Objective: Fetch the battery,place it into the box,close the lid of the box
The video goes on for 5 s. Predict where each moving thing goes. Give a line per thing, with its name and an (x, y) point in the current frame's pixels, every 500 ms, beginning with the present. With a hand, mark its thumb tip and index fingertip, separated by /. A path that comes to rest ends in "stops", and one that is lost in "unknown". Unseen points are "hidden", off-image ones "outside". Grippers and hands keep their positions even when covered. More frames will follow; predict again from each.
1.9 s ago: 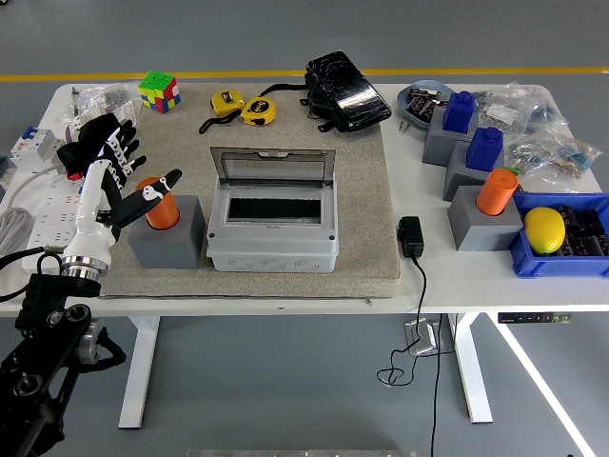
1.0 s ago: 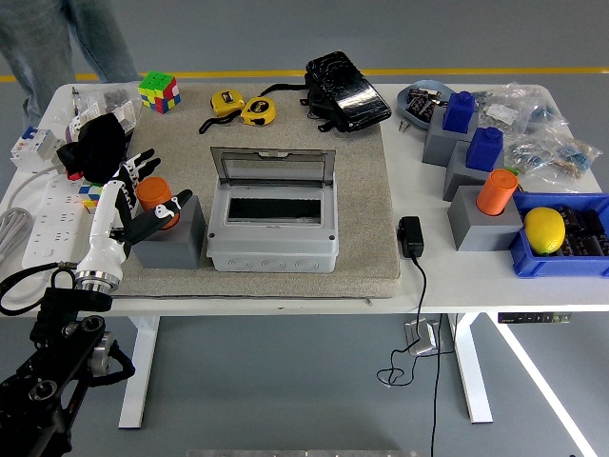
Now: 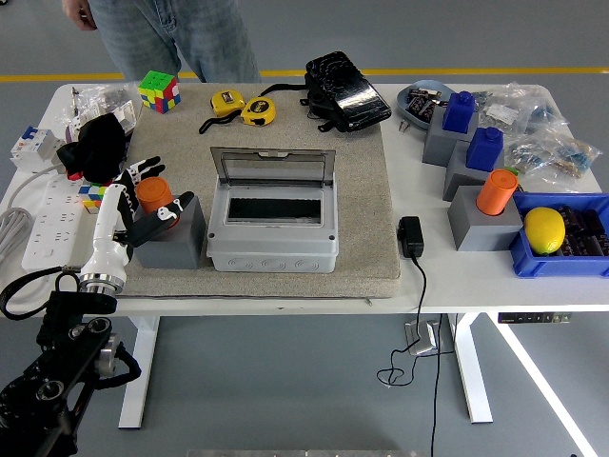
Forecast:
orange cylindrical battery: (158, 203) (158, 203) (158, 203) (157, 205) (160, 204) (161, 204) (159, 205) (156, 208) (153, 208) (150, 203) (149, 191)
left robot hand: (192, 194)/(159, 159) (196, 201)/(161, 163) (191, 201)/(160, 166) (193, 196)/(166, 172) (204, 195)/(177, 169) (206, 194)/(179, 172) (205, 194)/(178, 179) (200, 191)/(172, 187) (197, 186)/(169, 185) (195, 175)/(167, 177) (199, 164)/(169, 166)
human hand on the right: outside outside outside outside outside (262, 32)/(263, 43) (272, 136)/(279, 169) (270, 141)/(274, 175) stops
human hand on the left: (92, 24)/(87, 29) (167, 7)/(163, 10) (195, 7)/(191, 9) (197, 10)/(193, 12) (195, 12)/(192, 16) (192, 27)/(194, 32) stops

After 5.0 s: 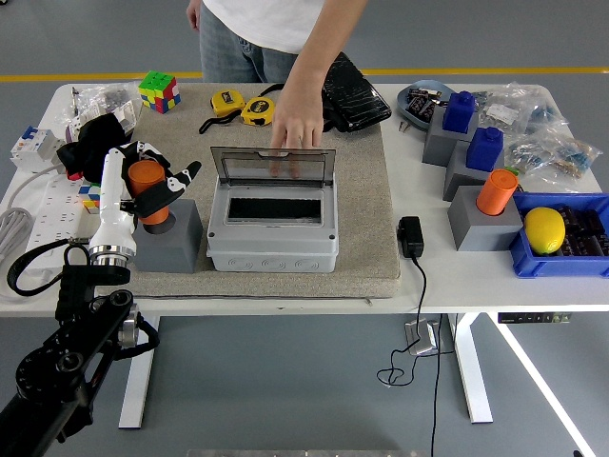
orange cylindrical battery: (149, 191) (178, 166) (233, 191) (258, 206) (269, 206) (281, 203) (287, 204) (288, 206) (287, 205) (287, 205) (291, 201)
left robot hand: (199, 164)/(169, 166) (239, 171)/(210, 152) (283, 214)/(268, 181) (305, 229)/(294, 193) (314, 228)/(305, 193) (327, 222)/(314, 188) (333, 225)/(322, 189) (333, 228)/(322, 192) (333, 227)/(322, 190) (333, 226)/(322, 190) (338, 219)/(323, 185)

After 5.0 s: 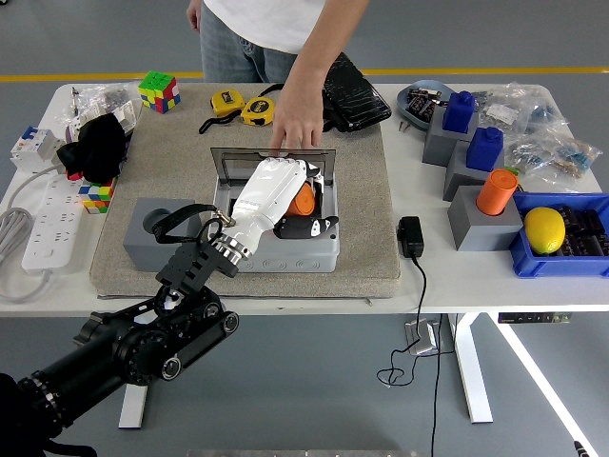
orange cylindrical battery: (291, 201) (295, 208) (297, 213) stops
transparent box lid: (273, 167) (273, 167) (273, 168) (273, 168) (273, 168) (273, 168) (273, 168) (273, 168) (271, 168) (272, 171) (274, 191)
left robot hand: (338, 219)/(323, 185) (343, 231)/(327, 193) (349, 243)/(339, 193) (362, 246)/(355, 190) (386, 237)/(374, 168) (386, 201)/(356, 120) (353, 186)/(319, 116) (335, 188)/(306, 122) (310, 196)/(283, 145) (303, 194)/(273, 155) (308, 218)/(282, 189)
human hand on the right: (273, 145)/(274, 175) (272, 145)/(273, 175) (272, 145)/(273, 175) (272, 145)/(274, 175) (272, 145)/(274, 175) (273, 144)/(274, 175) (276, 140)/(276, 174) (268, 137)/(274, 174) (266, 133)/(273, 173) stops
human hand on the left: (195, 26)/(198, 30) (195, 26)/(198, 30) (194, 26)/(197, 30) (194, 26)/(197, 30) (194, 26)/(197, 30) (194, 22)/(196, 27) (189, 14)/(191, 19) (179, 22)/(179, 27) (172, 30)/(173, 35) stops

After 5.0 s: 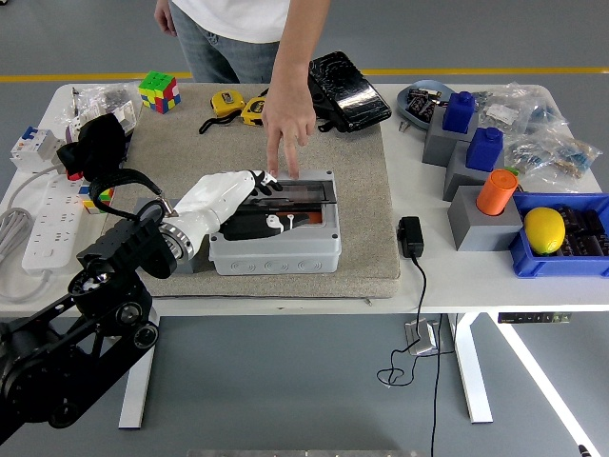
transparent box lid: (274, 191) (274, 199) stops
left robot hand: (308, 218)/(282, 189) (294, 167)/(266, 115) (239, 113)/(201, 45) (111, 72)/(90, 27) (57, 101)/(73, 89) (33, 107)/(42, 98) (37, 110)/(45, 100) (41, 112)/(49, 103) (37, 111)/(46, 103) (35, 109)/(44, 101) (32, 106)/(42, 97)
human hand on the right: (265, 130)/(273, 176) (248, 120)/(261, 142) (112, 73)/(124, 84) outside outside outside outside outside outside outside outside

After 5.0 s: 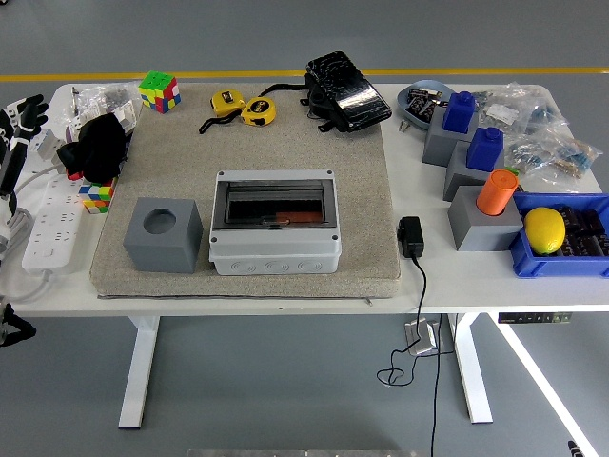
left robot hand: (32, 106)/(42, 97) (39, 109)/(49, 100) (41, 109)/(51, 102) (43, 110)/(53, 104) (44, 111)/(54, 105) (43, 111)/(53, 103) (42, 110)/(52, 101) (41, 109)/(50, 103) (45, 113)/(53, 106) stops

